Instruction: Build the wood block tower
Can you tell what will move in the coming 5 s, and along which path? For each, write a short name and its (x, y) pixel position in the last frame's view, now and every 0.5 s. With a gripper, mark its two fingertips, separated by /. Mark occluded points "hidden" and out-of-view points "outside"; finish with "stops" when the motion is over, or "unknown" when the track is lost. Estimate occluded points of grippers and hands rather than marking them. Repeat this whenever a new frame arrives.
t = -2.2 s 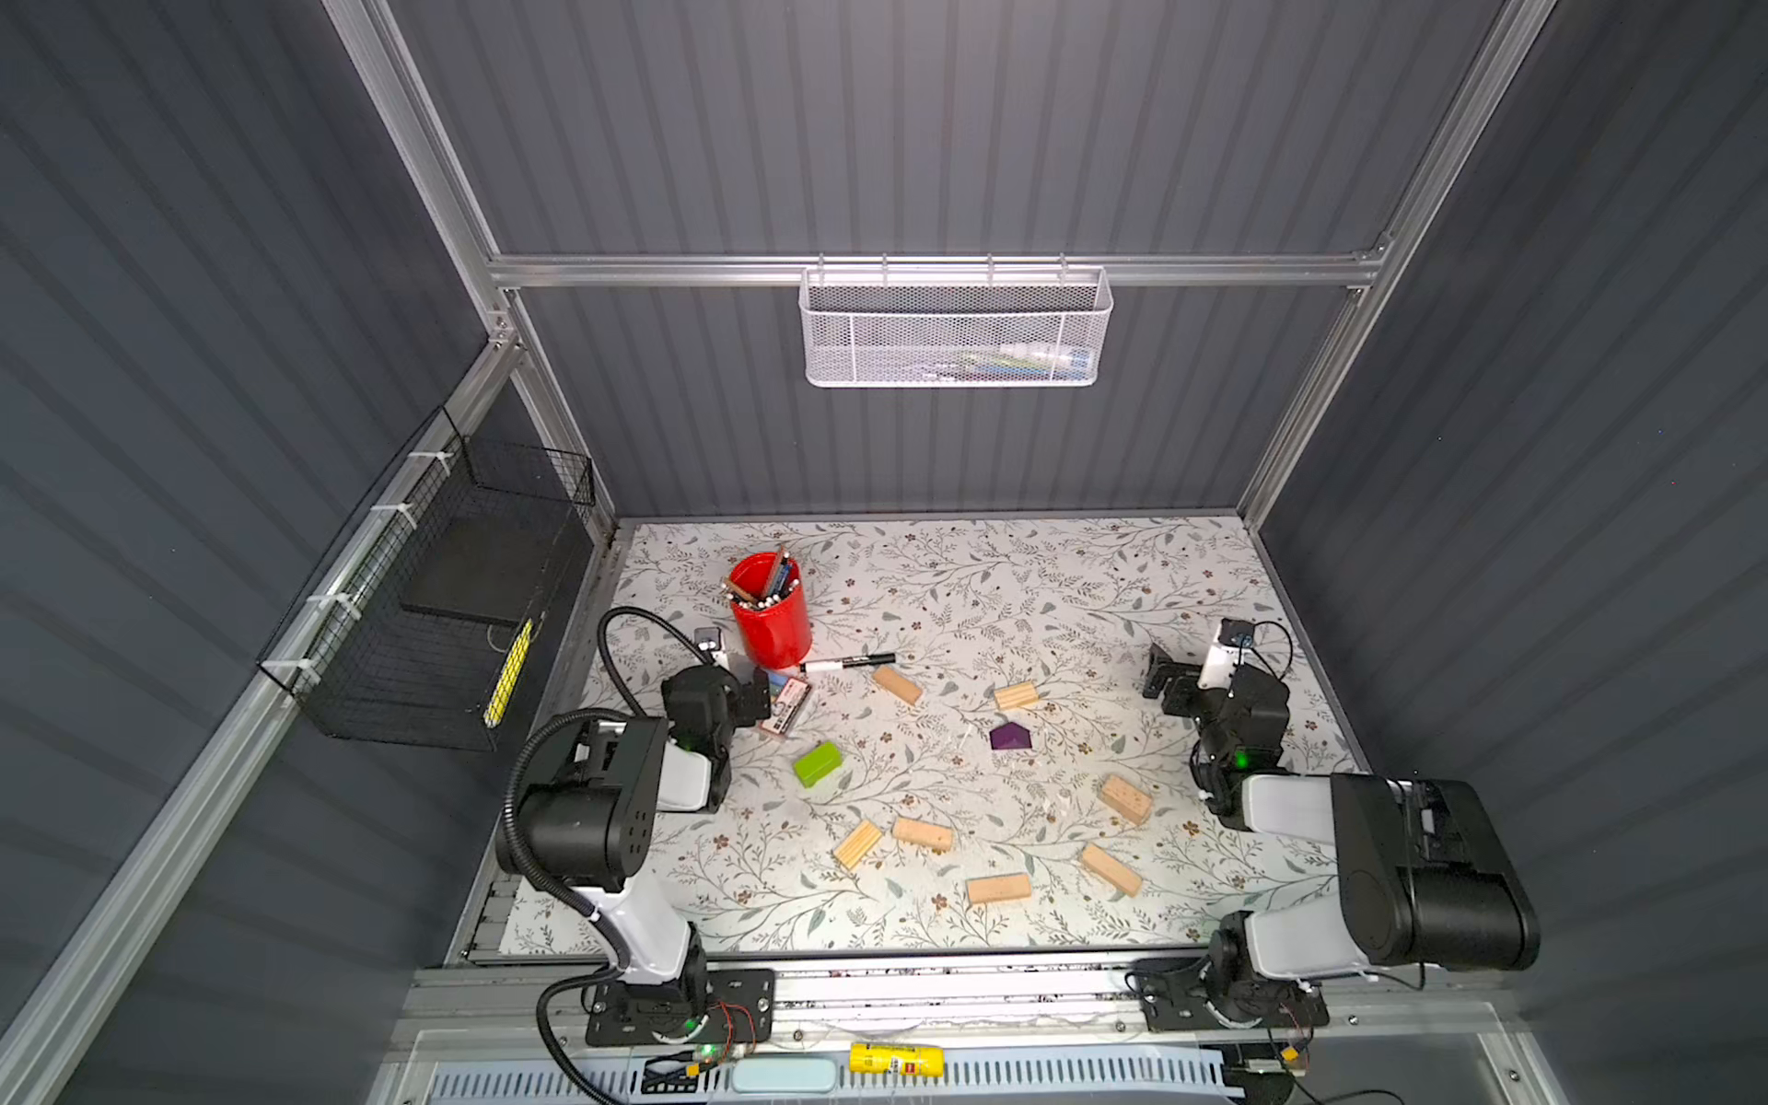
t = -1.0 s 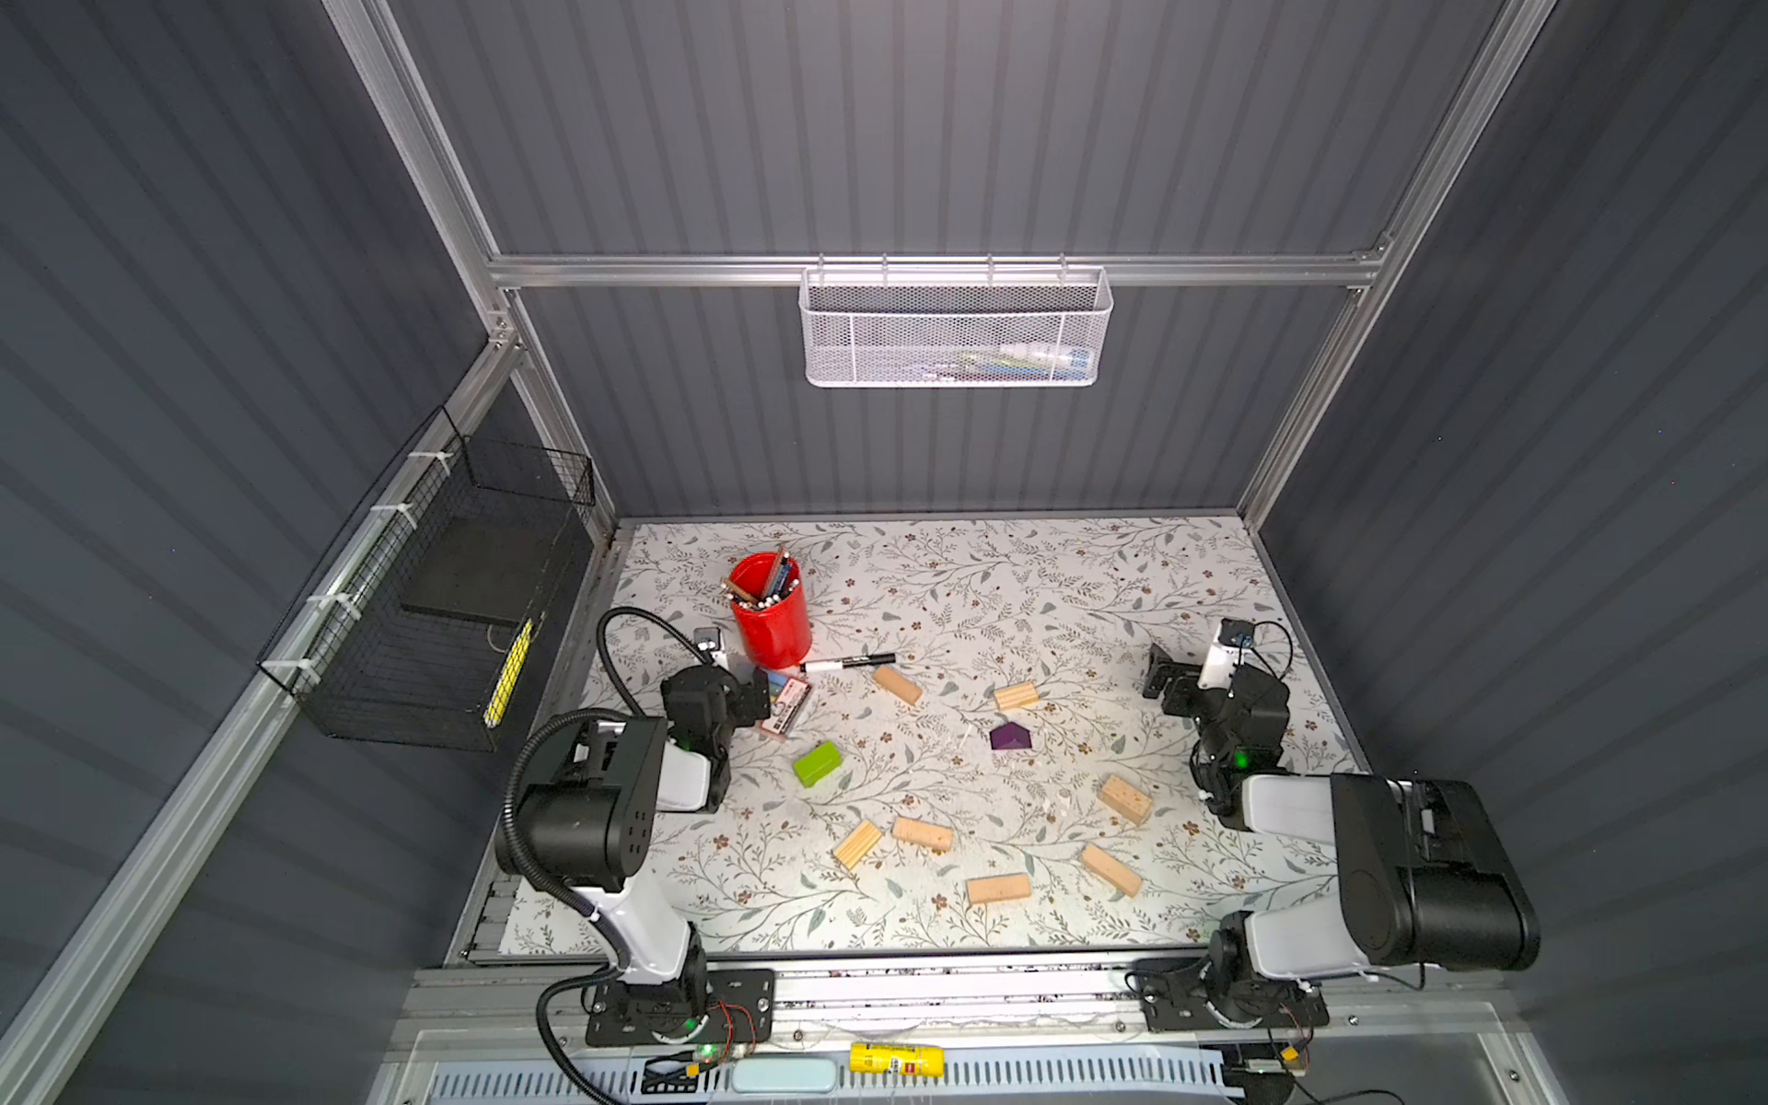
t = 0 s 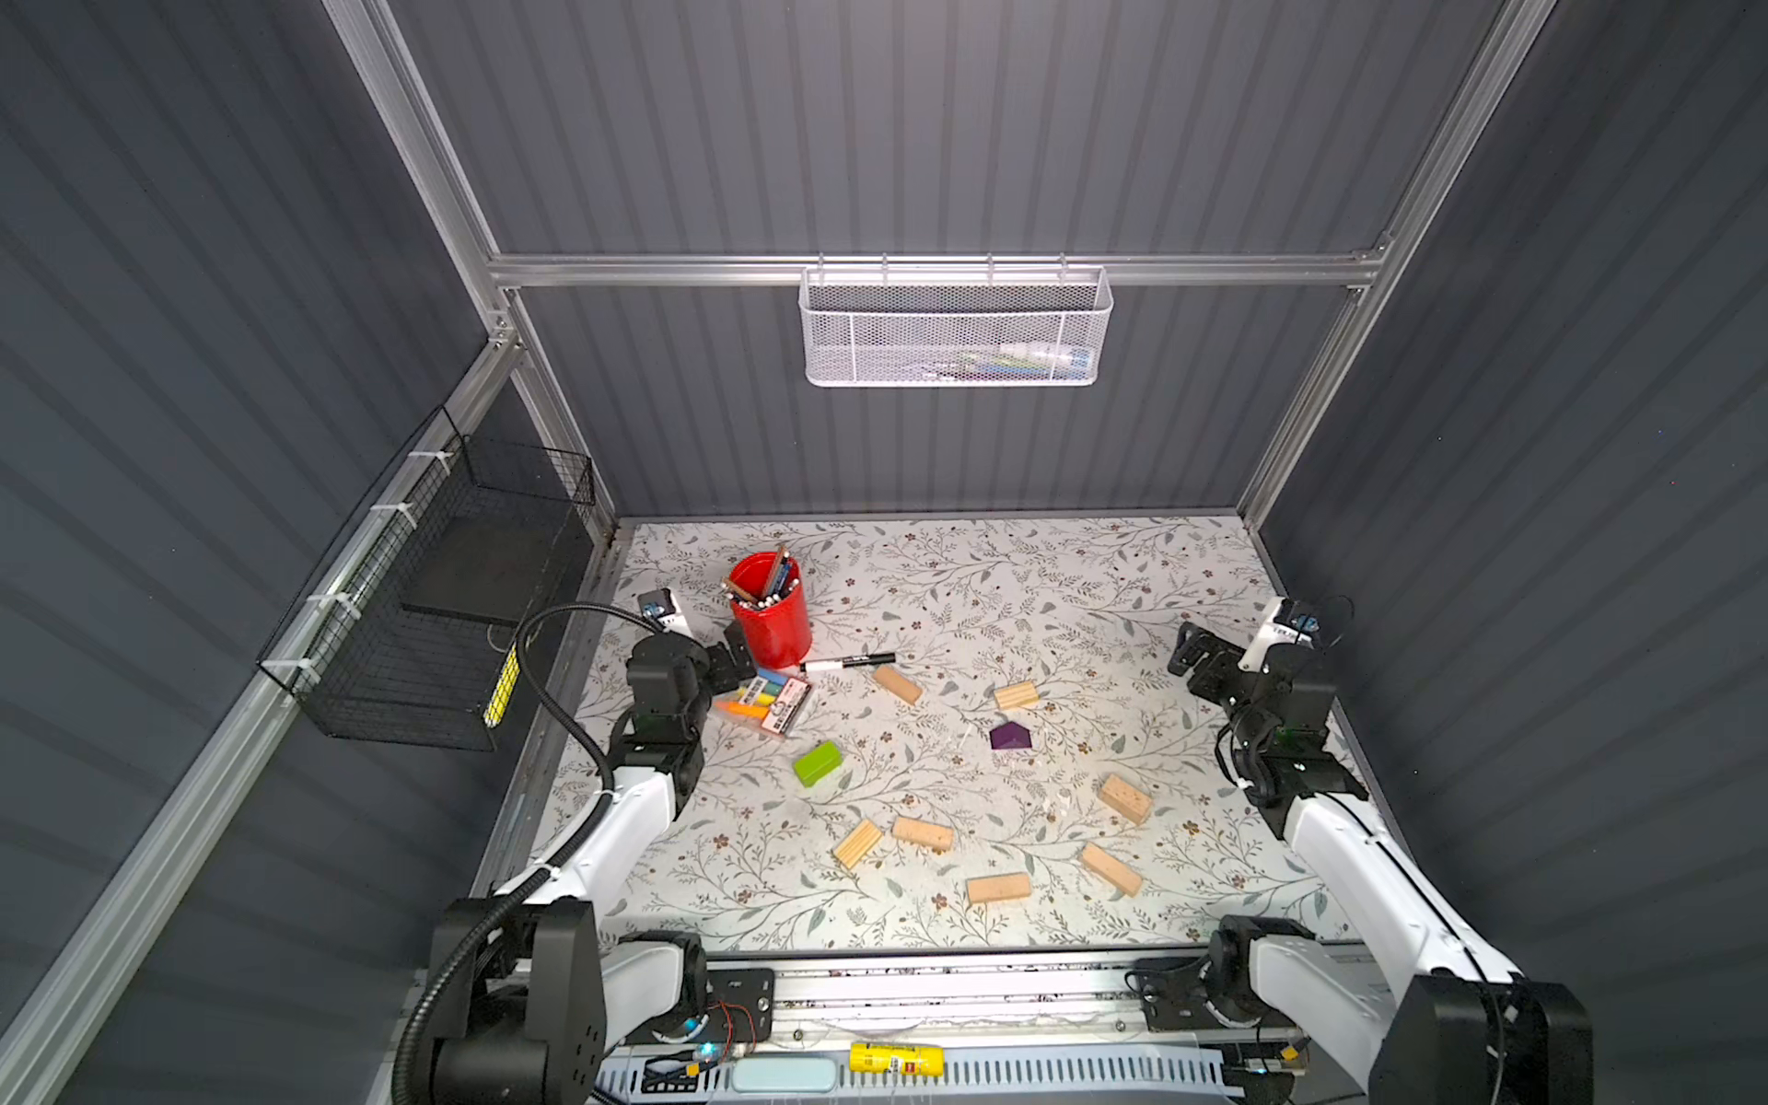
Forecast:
plain wooden block: (898, 682) (898, 682) (898, 682) hidden hidden hidden hidden hidden hidden hidden (901, 754)
robot's left gripper: (669, 643)/(736, 624) (702, 682)/(757, 647) (781, 724)/(838, 693) (864, 710)/(921, 689) (879, 704)/(931, 686) (885, 687)/(926, 674) (892, 686)/(912, 681) (886, 724)/(902, 722) (892, 756)/(908, 755) stops
robot's right gripper: (1182, 627)/(1246, 656) (1124, 682)/(1178, 711) (1034, 727)/(1091, 740) (998, 736)/(1056, 748) (998, 727)/(1056, 736) (998, 726)/(1057, 734) (994, 729)/(1053, 735) (993, 737)/(1051, 744) (991, 761)/(1051, 769) (984, 772)/(1044, 777) (983, 779)/(1044, 780)

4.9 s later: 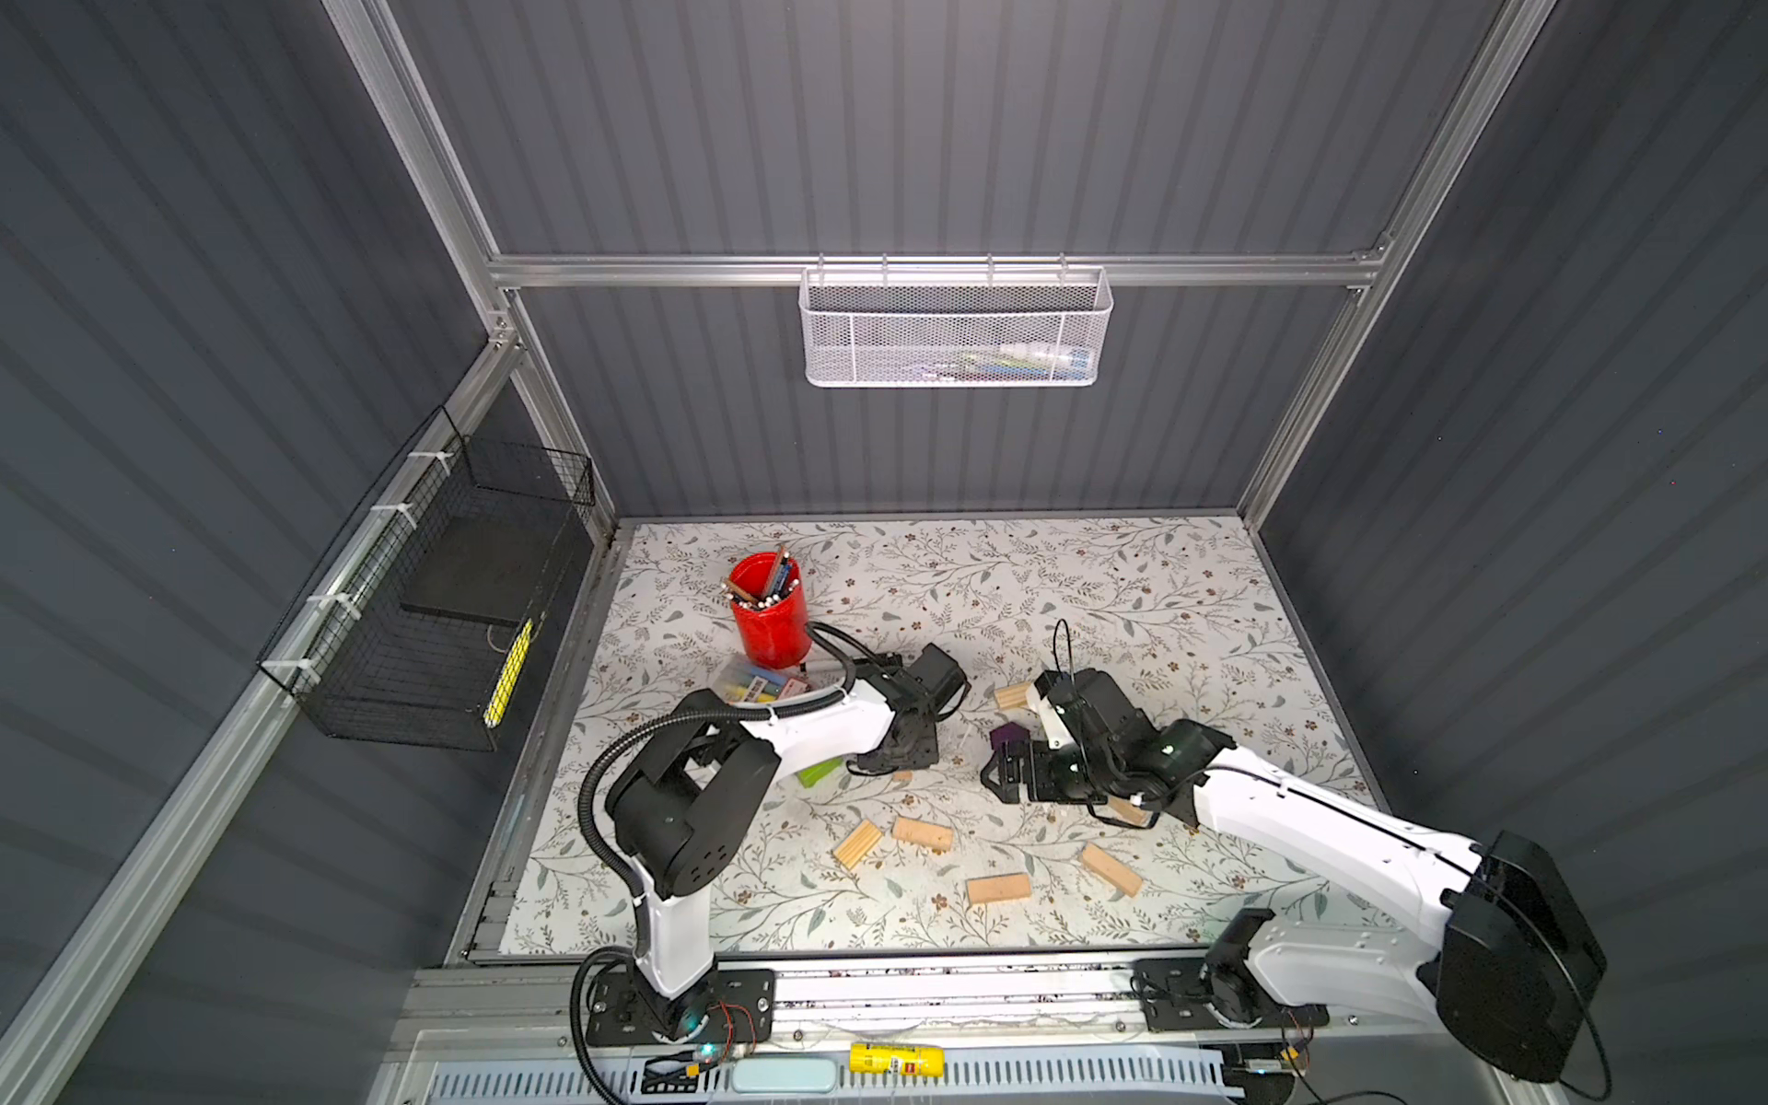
plain wooden block: (923, 832) (923, 832) (923, 832) hidden (928, 832) (931, 829) (964, 807) (945, 760) stops
robot's left gripper: (889, 757)/(915, 754) (870, 729)/(911, 724) (812, 755)/(861, 746) (784, 773)/(840, 759) (773, 777)/(833, 761) (768, 778)/(830, 760) (779, 773)/(841, 755) (797, 761)/(857, 743) stops
robot's right gripper: (983, 778)/(1043, 780) (959, 789)/(1021, 777) (925, 840)/(980, 802) (913, 849)/(956, 813) (910, 843)/(941, 816) (922, 833)/(938, 821) (954, 810)/(971, 805) (932, 762)/(948, 761) stops

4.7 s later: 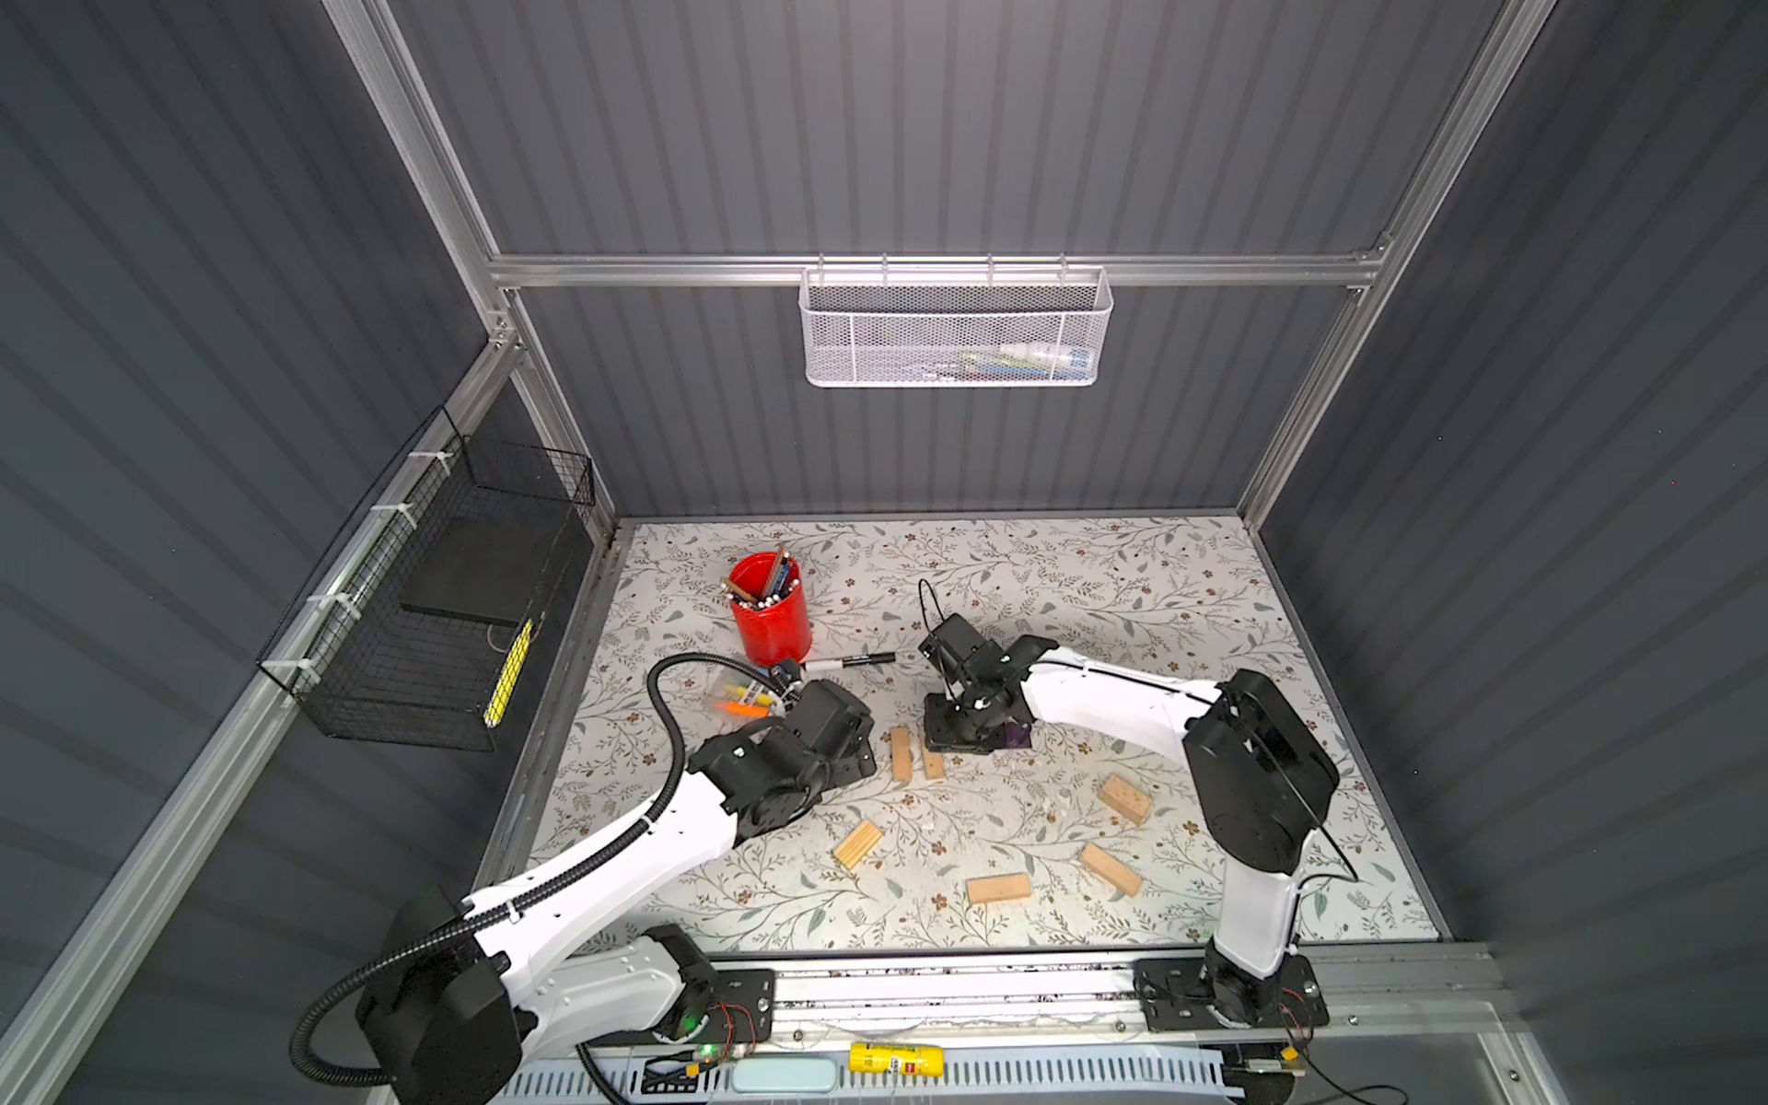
robot's left gripper: (800, 759)/(860, 740) (804, 763)/(865, 745) (804, 763)/(865, 745) (804, 763)/(866, 745) (803, 763)/(865, 744) (803, 763)/(865, 744) (803, 764)/(865, 745) (815, 765)/(874, 750) (882, 806)/(934, 809) (978, 851)/(1020, 890) (984, 864)/(1016, 911)
robot's right gripper: (925, 744)/(951, 746) (925, 753)/(943, 755) (920, 757)/(933, 759) (918, 759)/(930, 761) (917, 757)/(928, 759) (912, 758)/(922, 759) (913, 755)/(929, 758) (928, 739)/(957, 740) (1010, 782)/(1056, 788) (1061, 805)/(1128, 827) (1084, 796)/(1150, 827)

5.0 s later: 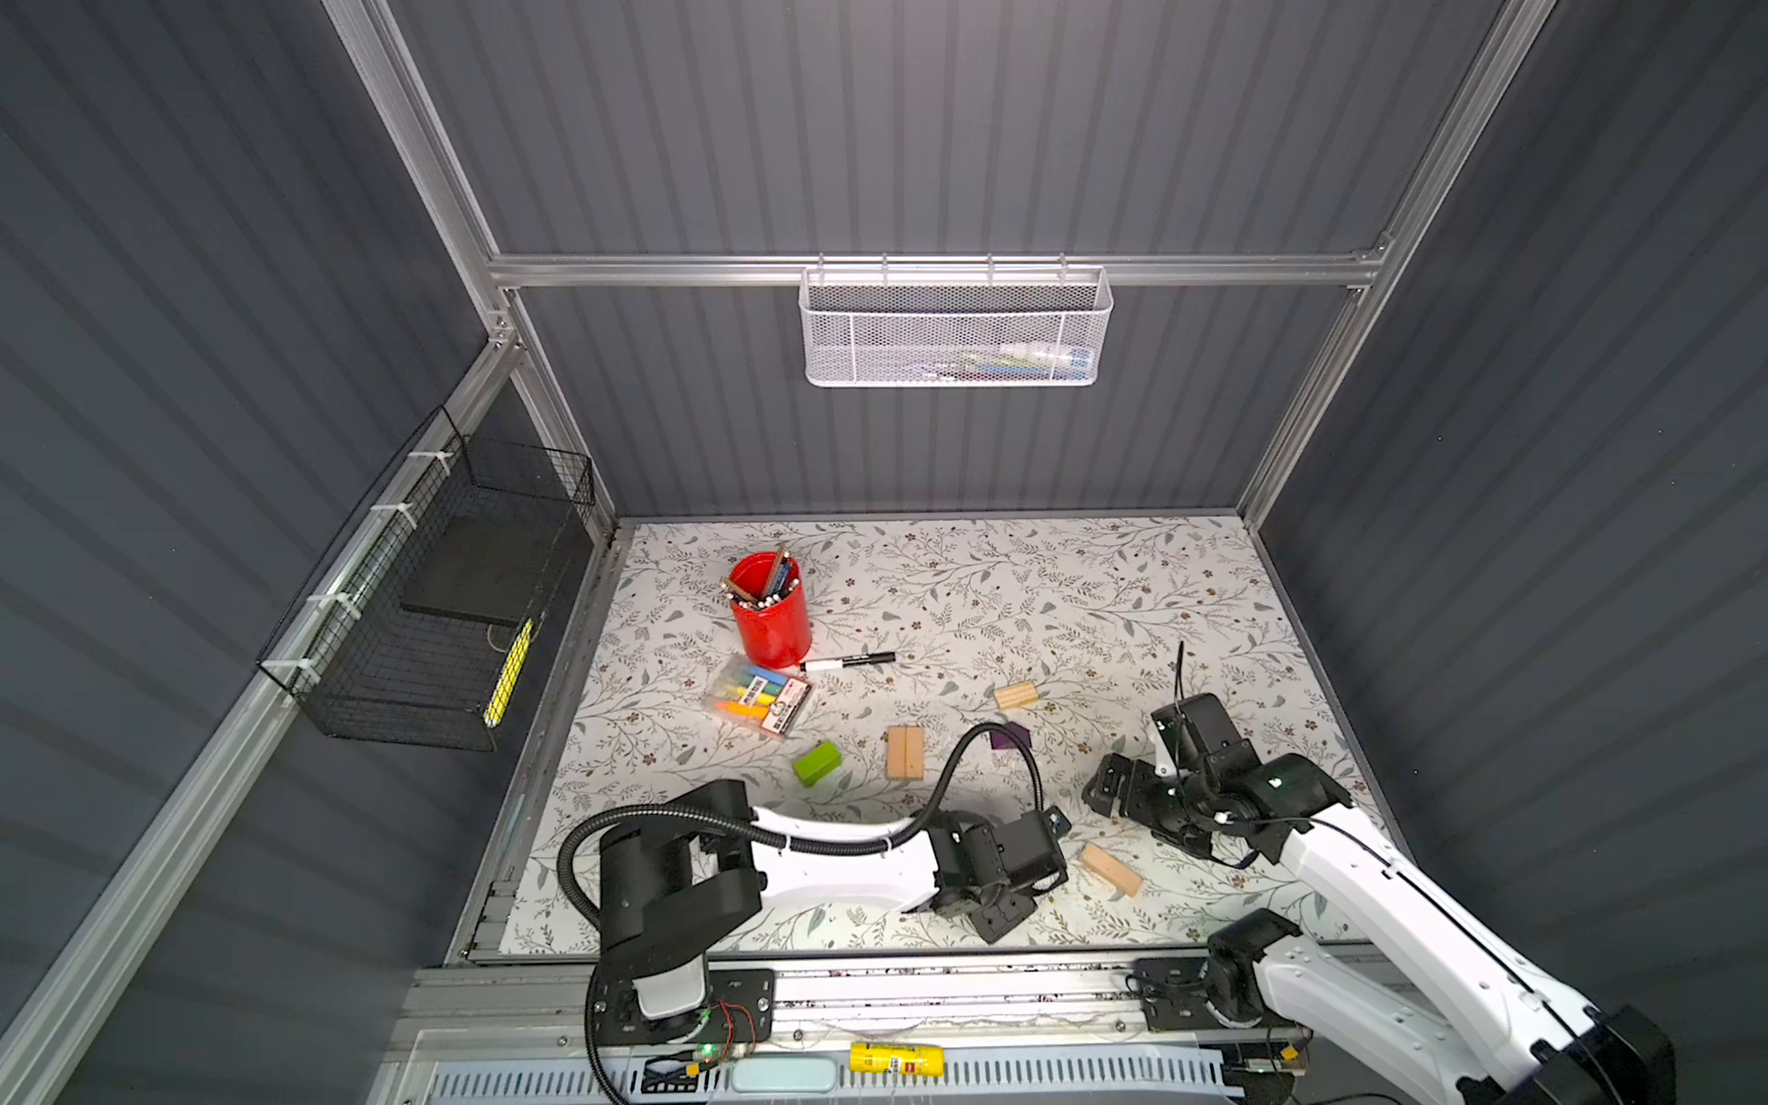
robot's left gripper: (984, 864)/(1015, 910) (982, 850)/(1004, 877) (959, 845)/(985, 864) (956, 850)/(974, 863) (946, 814)/(964, 821) (894, 736)/(912, 735) stops
robot's right gripper: (1085, 795)/(1151, 826) (1079, 791)/(1146, 820) (1064, 790)/(1128, 819) (1059, 789)/(1121, 816) (1044, 794)/(1107, 816) (1004, 779)/(1065, 798) (1002, 762)/(1063, 782) (1004, 755)/(1066, 775) stops

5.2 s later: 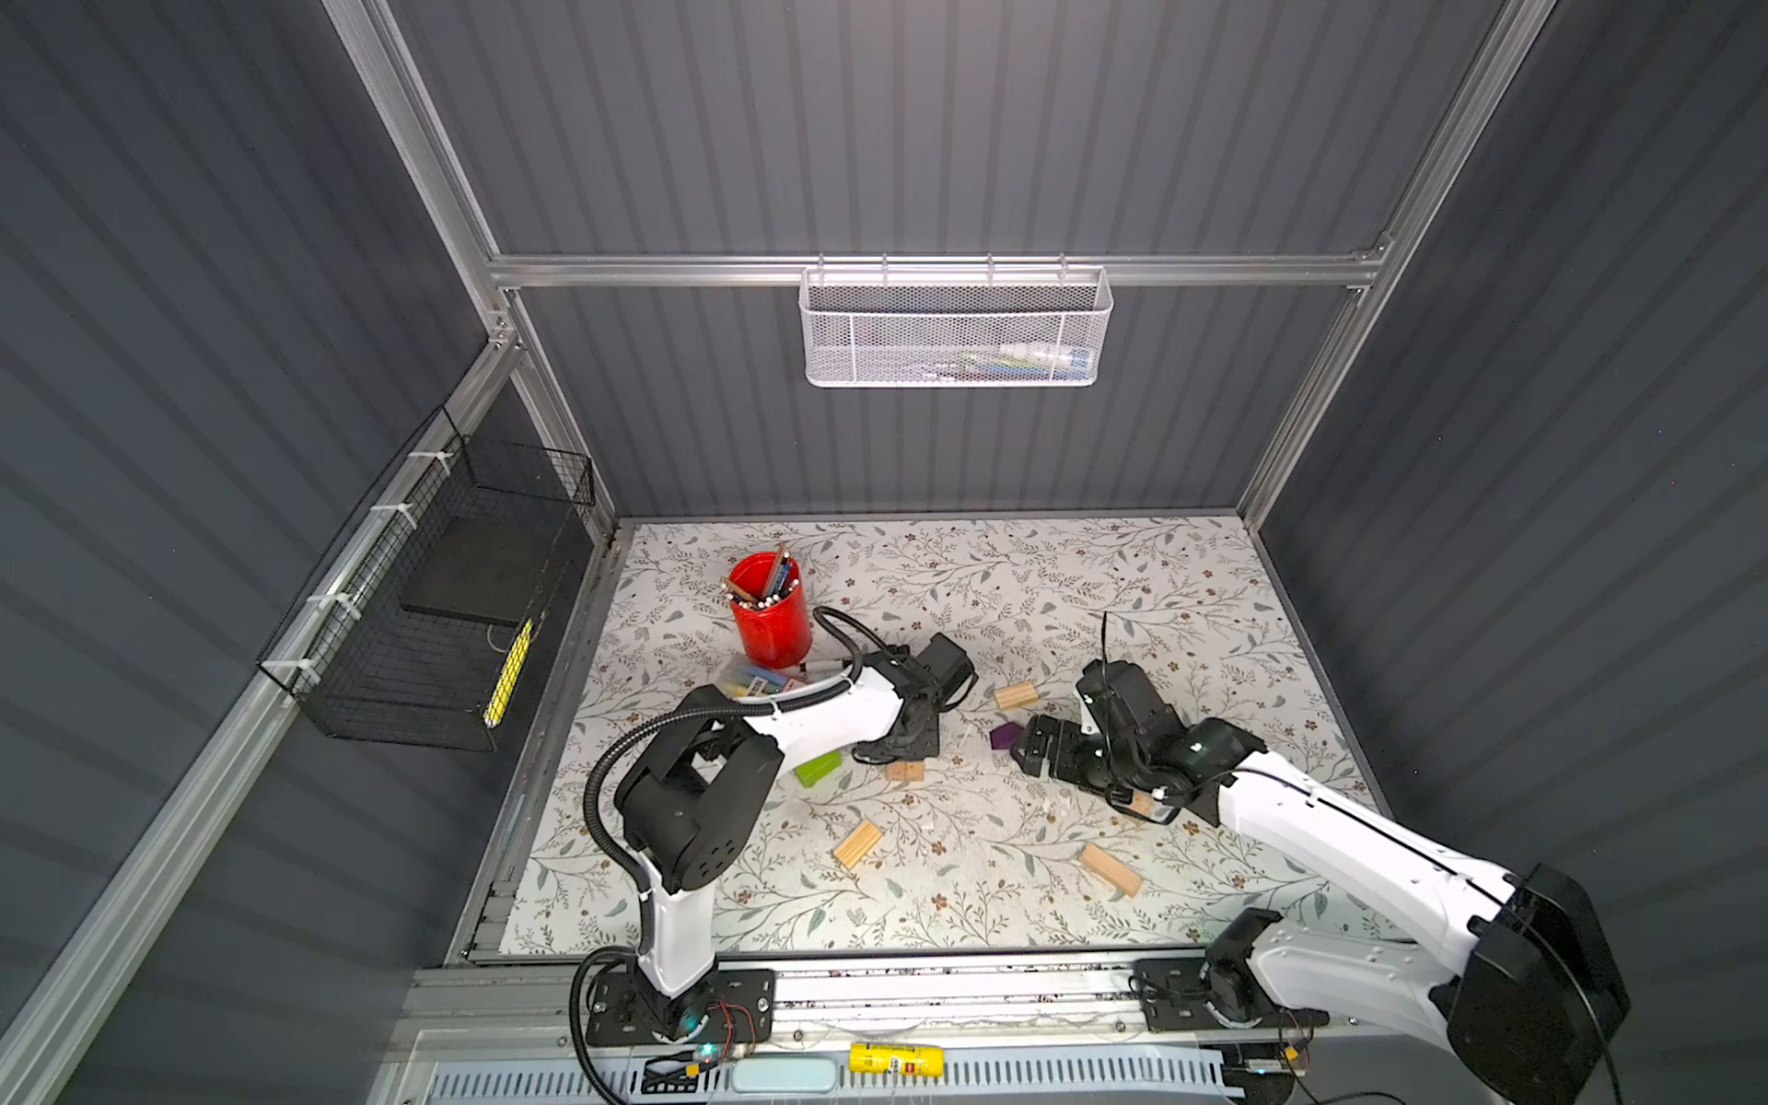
robot's left gripper: (890, 746)/(907, 746) (890, 746)/(907, 746) (890, 746)/(907, 746) (887, 746)/(909, 746) (882, 730)/(916, 729) (880, 741)/(935, 740) (888, 764)/(962, 765) (878, 761)/(953, 759) stops
robot's right gripper: (1013, 750)/(1075, 770) (1014, 749)/(1075, 770) (1014, 749)/(1076, 770) (1016, 748)/(1078, 769) (1029, 752)/(1093, 772) (1054, 796)/(1120, 821) (1067, 833)/(1135, 865) (1047, 862)/(1118, 887) (1059, 861)/(1116, 873) (1073, 862)/(1115, 871) (1081, 859)/(1110, 868)

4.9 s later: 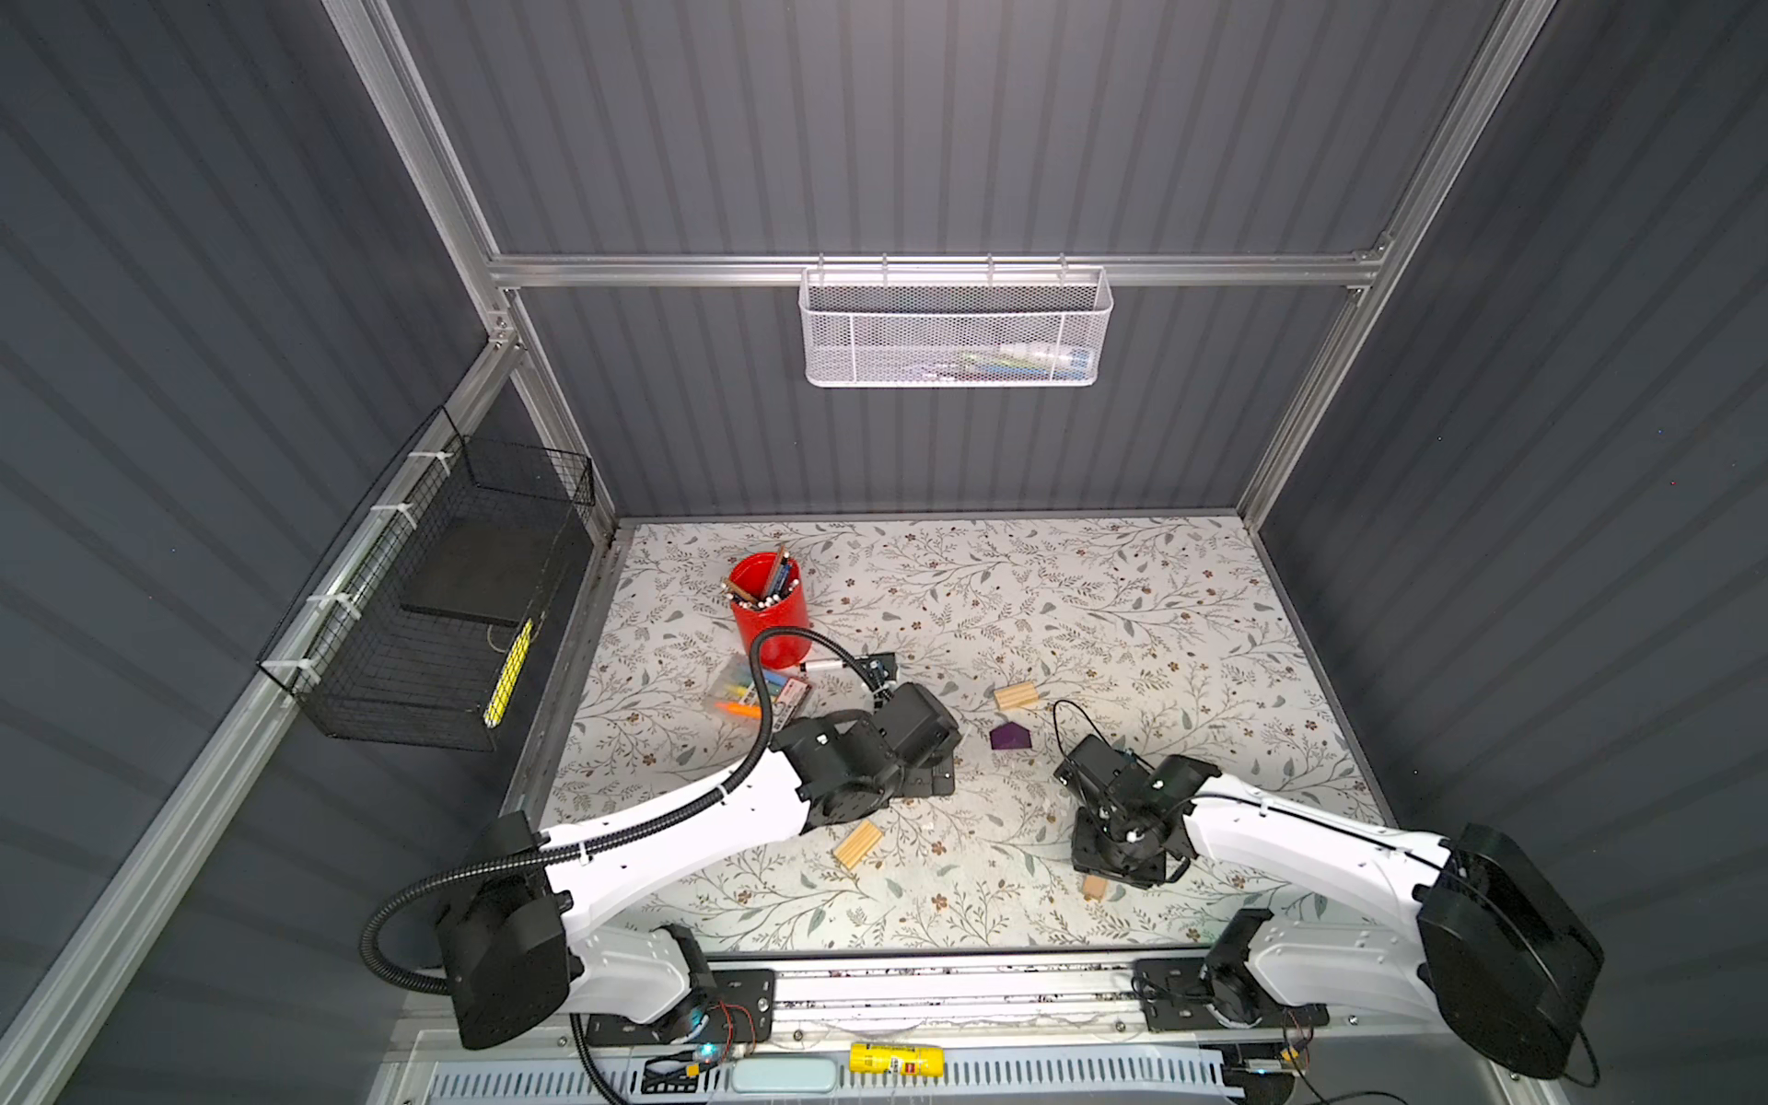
plain wooden block: (1097, 867) (1095, 863) (1052, 825) (960, 766) (927, 747) stops
robot's left gripper: (868, 758)/(943, 757) (869, 759)/(944, 758) (848, 748)/(924, 744) (792, 764)/(870, 754) (772, 775)/(851, 761) (768, 778)/(846, 763) (767, 778)/(845, 762) (768, 778)/(846, 763) (768, 778)/(846, 763) (773, 779)/(851, 766) (792, 777)/(869, 769)
robot's right gripper: (1081, 860)/(1114, 869) (1084, 862)/(1104, 867) (1035, 818)/(1053, 822) (942, 763)/(959, 765) (912, 746)/(929, 748) stops

